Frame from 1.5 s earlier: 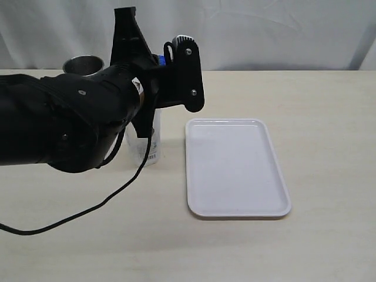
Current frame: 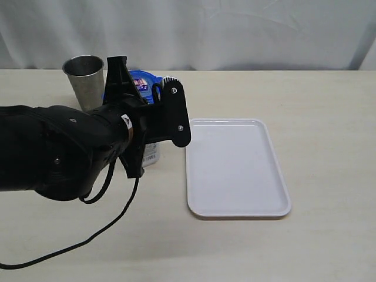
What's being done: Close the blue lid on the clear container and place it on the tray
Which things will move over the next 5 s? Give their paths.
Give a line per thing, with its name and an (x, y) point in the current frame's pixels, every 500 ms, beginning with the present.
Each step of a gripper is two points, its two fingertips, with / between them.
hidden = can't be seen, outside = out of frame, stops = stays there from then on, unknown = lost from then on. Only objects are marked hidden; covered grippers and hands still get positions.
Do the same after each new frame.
robot's left gripper: (145, 109)/(145, 111) (146, 110)/(146, 112) (148, 112)/(149, 114) (146, 109)/(148, 117) (142, 99)/(147, 127) (131, 81)/(146, 116) (88, 67)/(115, 86) (45, 53)/(47, 53) (75, 73)/(76, 74) (74, 93)/(83, 104) (67, 120)/(92, 139)
robot's right gripper: outside outside outside outside outside outside outside outside outside (221, 16)/(223, 16) outside

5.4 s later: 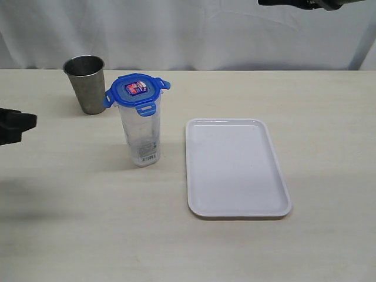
robot's left gripper: (16, 113)/(35, 119) outside/(18, 42) (23, 77)/(41, 85) outside/(17, 32) (48, 81)/(67, 90) (92, 126)/(105, 141) (90, 118)/(116, 150) (115, 117)/(139, 145) (130, 116)/(151, 145) (141, 114)/(161, 142) (150, 111)/(170, 140)
robot's right gripper: outside outside outside outside outside outside outside outside (226, 23)/(228, 24) (184, 39)/(186, 40) (183, 53)/(184, 54)

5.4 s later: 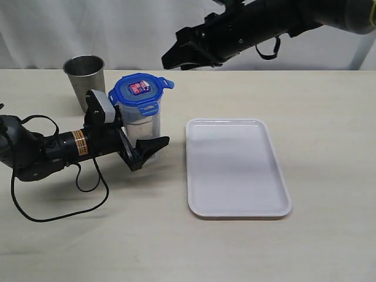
clear container with blue lid: (142, 119) (142, 119) (141, 119) (138, 119) (133, 117) (132, 114) (132, 117) (133, 119) stops
robot's left gripper: (150, 111)/(170, 140) (150, 111)/(170, 140) (150, 111)/(170, 140) (150, 111)/(169, 140) (144, 108)/(166, 135) (146, 110)/(163, 133) (147, 117)/(164, 137) (144, 122)/(157, 144) stops
robot's right gripper: (164, 63)/(182, 66) (149, 78)/(167, 77) (147, 86)/(166, 86) (144, 93)/(163, 93) (135, 97)/(150, 99) (128, 102)/(150, 108) (145, 61)/(167, 69) (134, 74)/(145, 57) (139, 119)/(144, 97) (130, 115)/(135, 92) (130, 126)/(132, 103)

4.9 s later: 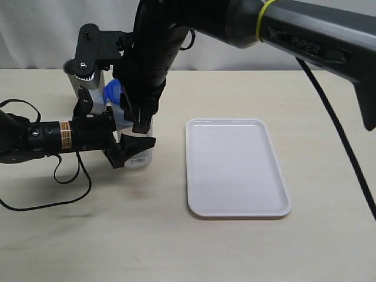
clear container with blue lid: (132, 122) (132, 121) (132, 121) (130, 120) (128, 119) (126, 117) (127, 116) (130, 121) (133, 126) stops
robot's left gripper: (144, 121)/(157, 144) (144, 119)/(156, 142) (144, 118)/(156, 142) (144, 118)/(156, 142) (141, 117)/(154, 140) (135, 113)/(150, 133) (138, 115)/(151, 138) (139, 125)/(148, 151) stops
robot's right gripper: (131, 123)/(132, 100) (139, 128)/(139, 105) (146, 126)/(144, 102) (145, 126)/(142, 108) (141, 127)/(138, 109) (135, 122)/(133, 104) (137, 122)/(137, 101) (171, 130)/(175, 111) (137, 82)/(150, 64) (106, 90)/(128, 80) (113, 104)/(133, 93)

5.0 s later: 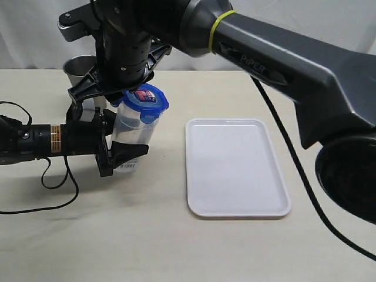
clear container with blue lid: (135, 125) (134, 123) (132, 122) (133, 122) (137, 125) (142, 129) (141, 134) (140, 139) (137, 147) (135, 152) (132, 139)
robot's left gripper: (141, 123)/(150, 149) (139, 122)/(149, 146) (138, 121)/(148, 145) (138, 120)/(148, 144) (142, 120)/(148, 153) (148, 113)/(150, 151) (148, 114)/(150, 152) (148, 120)/(148, 157) (147, 123)/(146, 164) (147, 123)/(145, 164) (146, 124)/(144, 168)
robot's right gripper: (113, 104)/(133, 93) (112, 108)/(125, 98) (110, 108)/(122, 96) (119, 109)/(129, 95) (107, 106)/(123, 80) (175, 114)/(176, 92) (159, 114)/(158, 92) (150, 133)/(147, 112) (145, 146)/(143, 132) (144, 152)/(143, 139) (143, 148)/(142, 136)

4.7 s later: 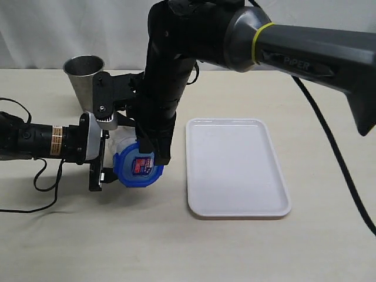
clear container with blue lid: (134, 155) (131, 129) (128, 103) (129, 83) (141, 77) (166, 89) (191, 101) (214, 110) (232, 108) (248, 99) (263, 89)
robot's left gripper: (147, 126)/(144, 169) (144, 113)/(152, 145) (118, 105)/(133, 128) (113, 64)/(129, 100) (154, 55)/(133, 87) (189, 72)/(163, 102) (191, 73)/(158, 95) (225, 99)/(191, 116) (249, 102)/(237, 140) (225, 112)/(233, 148) (276, 113)/(285, 148)
robot's right gripper: (143, 159)/(141, 148) (134, 104)/(137, 87) (172, 32)/(178, 23) (192, 21)/(194, 19) (252, 5)/(254, 4) (254, 9)/(256, 7) (254, 9)/(256, 7) (254, 9)/(256, 7) (254, 9)/(256, 7) (255, 9)/(258, 7) (290, 13)/(293, 12)

